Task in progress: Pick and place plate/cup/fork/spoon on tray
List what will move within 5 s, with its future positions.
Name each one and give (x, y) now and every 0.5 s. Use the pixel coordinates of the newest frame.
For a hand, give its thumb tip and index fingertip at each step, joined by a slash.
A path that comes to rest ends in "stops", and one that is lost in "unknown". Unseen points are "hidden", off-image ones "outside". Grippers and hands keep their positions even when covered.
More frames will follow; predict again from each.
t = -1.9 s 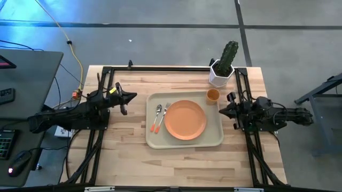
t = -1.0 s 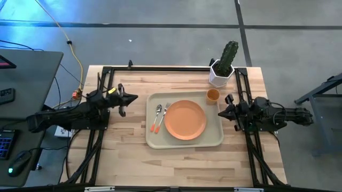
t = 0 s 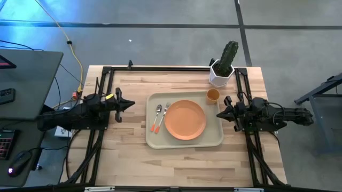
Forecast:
human hand: outside outside outside outside outside (5, 164)/(25, 151) (7, 165)/(20, 153) stops

